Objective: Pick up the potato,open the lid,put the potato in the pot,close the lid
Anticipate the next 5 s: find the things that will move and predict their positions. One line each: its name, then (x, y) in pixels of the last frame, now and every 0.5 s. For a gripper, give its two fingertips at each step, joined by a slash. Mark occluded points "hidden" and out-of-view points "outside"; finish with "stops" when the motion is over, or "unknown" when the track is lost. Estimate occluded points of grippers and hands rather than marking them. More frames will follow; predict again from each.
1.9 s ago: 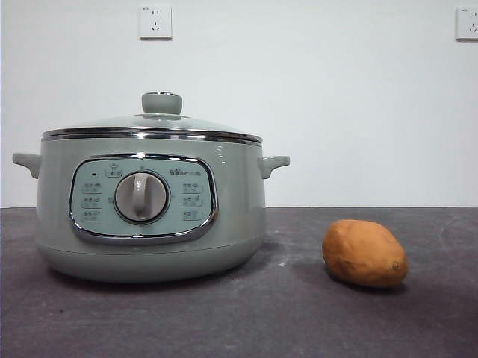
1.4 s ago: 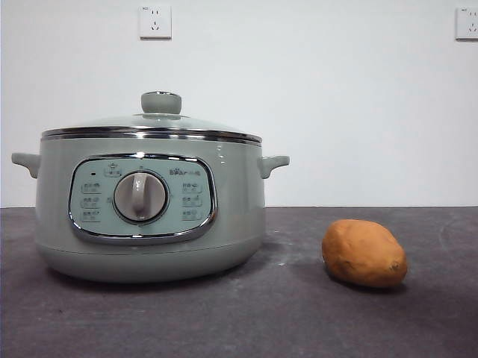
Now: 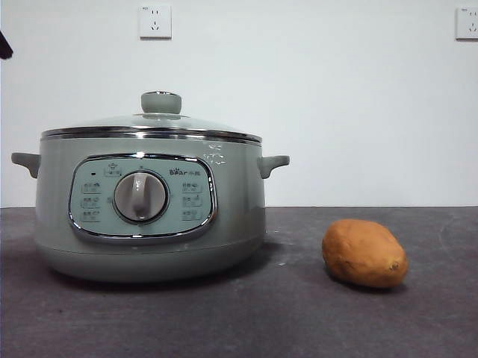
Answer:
orange-brown potato: (364, 254) (364, 254) (364, 254) (367, 239) (370, 221) (421, 125) (424, 122) (424, 122) (361, 68) (245, 92) (177, 116)
glass pot lid with knob: (152, 123) (152, 123) (152, 123) (152, 123) (152, 123) (152, 123) (152, 123) (152, 122) (97, 20) hidden hidden
left gripper: (0, 64)/(10, 55) (1, 66)/(36, 40) (0, 67)/(40, 37) (0, 66)/(41, 35) (0, 64)/(43, 33) (99, 48)/(142, 17) (143, 112)/(193, 103) (146, 108)/(184, 105) outside outside outside
right gripper: outside (423, 66)/(477, 82) (337, 145)/(415, 157) (323, 195)/(398, 196) (330, 228)/(396, 218) (377, 134)/(450, 123) (380, 131)/(455, 119) (380, 131)/(455, 119) (324, 69)/(394, 68) (214, 93)/(271, 96) (148, 151)/(196, 155)

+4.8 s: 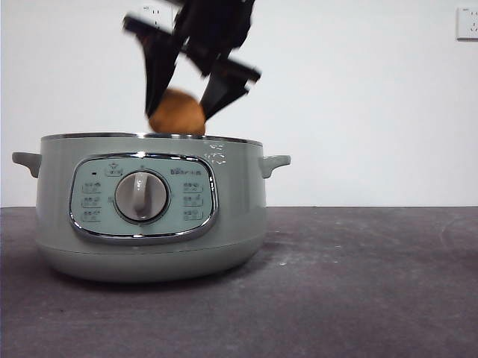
glass pot lid with knob: hidden hidden hidden (106, 27) (142, 87) (154, 118) (151, 122) stops
left gripper: outside outside outside outside (155, 98)/(192, 95) (149, 103)/(186, 100) (146, 107)/(183, 105) (126, 46)/(175, 30) outside outside (0, 34)/(34, 7)
right gripper: (149, 116)/(199, 122) (145, 192)/(193, 194) (134, 194)/(200, 198) outside outside outside outside outside outside (409, 3)/(477, 15) (409, 9)/(477, 21)

